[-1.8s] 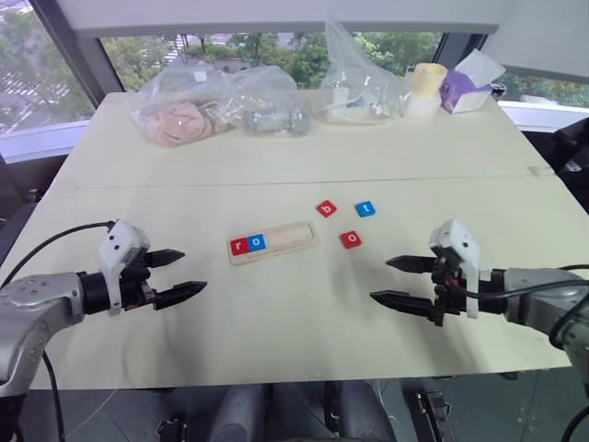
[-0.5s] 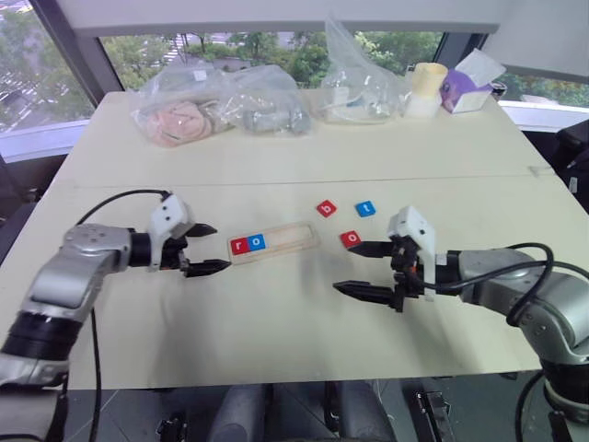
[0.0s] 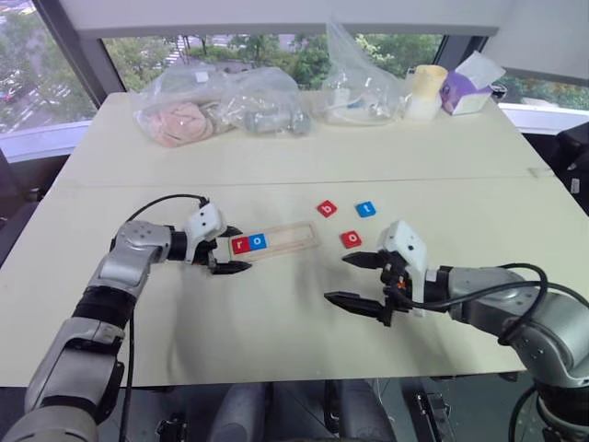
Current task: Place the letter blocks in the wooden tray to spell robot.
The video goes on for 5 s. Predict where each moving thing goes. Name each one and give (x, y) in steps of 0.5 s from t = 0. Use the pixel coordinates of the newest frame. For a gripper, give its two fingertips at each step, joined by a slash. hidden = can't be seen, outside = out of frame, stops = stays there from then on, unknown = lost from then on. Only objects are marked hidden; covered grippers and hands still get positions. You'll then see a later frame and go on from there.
wooden tray: (273, 242) (280, 244) (287, 257) (291, 263) (283, 264) (278, 264) stops
red letter r block: (240, 245) (248, 249) (255, 255) (258, 257) (251, 259) (246, 260) stops
blue letter o block: (258, 241) (265, 244) (273, 253) (277, 258) (269, 259) (264, 260) stops
red letter b block: (326, 208) (329, 209) (331, 209) (332, 209) (323, 208) (318, 208) (319, 204) (404, 221) (394, 251) (390, 267) (389, 270)
blue letter t block: (364, 209) (368, 210) (370, 211) (371, 211) hidden (357, 207) hidden (352, 207) stops
left gripper: (243, 233)/(252, 265) (248, 237)/(256, 266) (258, 242)/(258, 273) (261, 243)/(257, 277) (233, 223)/(241, 255) (204, 225)/(227, 252) (212, 224)/(236, 251) (256, 220)/(275, 255) (245, 224)/(261, 259) (239, 228)/(253, 263) (249, 251)/(256, 293)
right gripper: (341, 259)/(323, 295) (343, 259)/(323, 294) (347, 259)/(326, 292) (347, 257)/(327, 288) (340, 225)/(315, 249) (323, 197)/(296, 218) (320, 196)/(307, 205) (405, 217)/(392, 220) (396, 246)/(382, 248) (406, 238)/(380, 246) (414, 244)/(391, 268)

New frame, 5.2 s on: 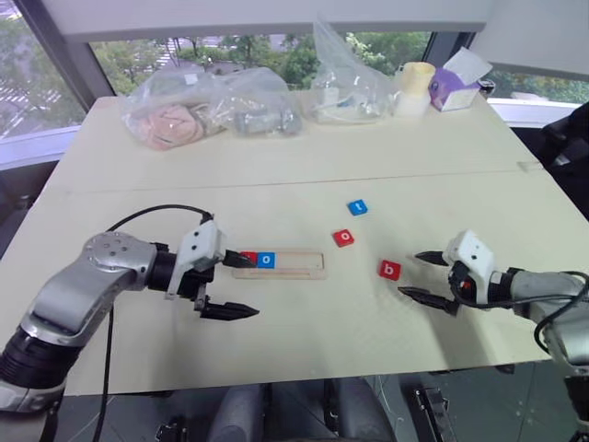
red letter b block: (389, 270) (385, 267) (354, 259) (293, 261) (283, 257) stops
red letter o block: (342, 238) (342, 238) (342, 238) hidden hidden hidden (342, 238) (342, 238) (347, 235) (382, 267) (387, 273)
left gripper: (257, 264)/(260, 312) (252, 262)/(258, 308) (220, 262)/(230, 301) (221, 260)/(235, 297) (222, 255)/(239, 291) (226, 250)/(244, 286) (232, 247)/(250, 283) (243, 242)/(259, 280) (251, 232)/(269, 270) (259, 239)/(274, 275) (256, 244)/(270, 280)
right gripper: (414, 256)/(398, 288) (393, 253)/(380, 283) (359, 250)/(352, 269) (296, 250)/(294, 271) (283, 245)/(282, 268) (280, 231)/(276, 267) (318, 195)/(300, 224) (357, 221)/(329, 238) (350, 226)/(337, 232) (387, 261)/(373, 268) (391, 245)/(362, 256)

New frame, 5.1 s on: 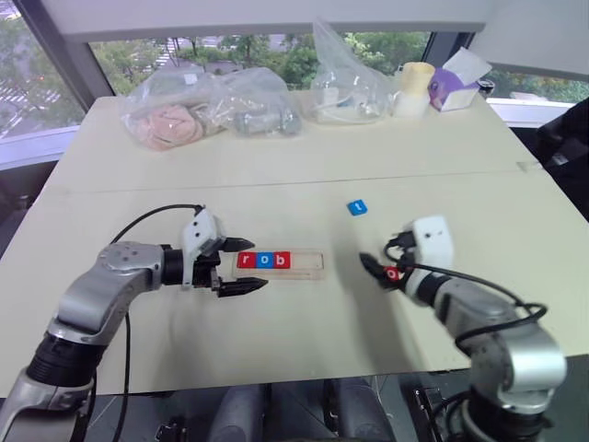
red letter o block: (388, 274) (387, 274) (387, 275) (341, 246) (314, 255) (303, 256) (294, 253) (295, 256) (294, 257) (288, 258) (288, 258)
left gripper: (255, 245)/(269, 281) (260, 245)/(267, 286) (264, 250)/(272, 291) (248, 249)/(258, 287) (243, 251)/(257, 288) (244, 251)/(259, 287) (247, 250)/(262, 285) (248, 247)/(264, 283) (248, 246)/(264, 282) (248, 246)/(264, 281) (252, 236)/(270, 271)
right gripper: (392, 242)/(360, 254) (410, 251)/(395, 286) (394, 267)/(387, 285) (348, 237)/(343, 256) (320, 245)/(318, 265) (308, 245)/(306, 264) (300, 243)/(297, 262) (301, 245)/(299, 265) (301, 245)/(297, 267) (294, 232)/(288, 267) (316, 208)/(302, 240)

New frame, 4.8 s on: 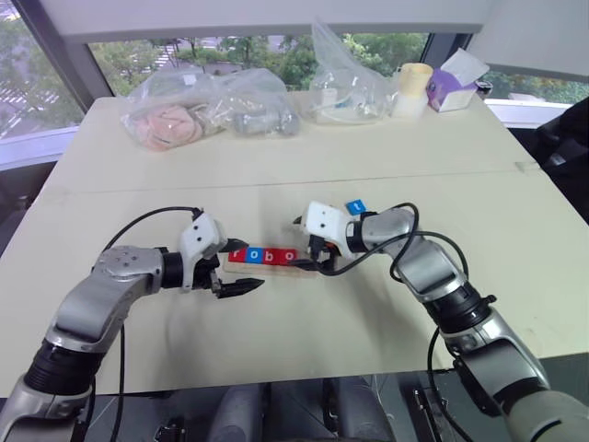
blue letter t block: (356, 207) (356, 207) (360, 207) (367, 208) (370, 236) (365, 255) (364, 268) (361, 266) (346, 257) (307, 263) (305, 259)
left gripper: (248, 245)/(265, 281) (257, 222)/(277, 256) (260, 214)/(282, 247) (259, 214)/(281, 247) (267, 215)/(286, 250) (268, 238)/(282, 278) (264, 259)/(274, 304) (255, 257)/(265, 299) (244, 254)/(255, 293) (245, 260)/(259, 298) (248, 259)/(262, 296)
right gripper: (293, 222)/(287, 263) (352, 188)/(325, 206) (365, 194)/(341, 204) (370, 199)/(352, 206) (372, 230)/(358, 234) (382, 222)/(355, 234) (382, 224)/(358, 254) (370, 241)/(356, 265) (351, 248)/(344, 267) (310, 252)/(307, 274) (306, 248)/(302, 268)

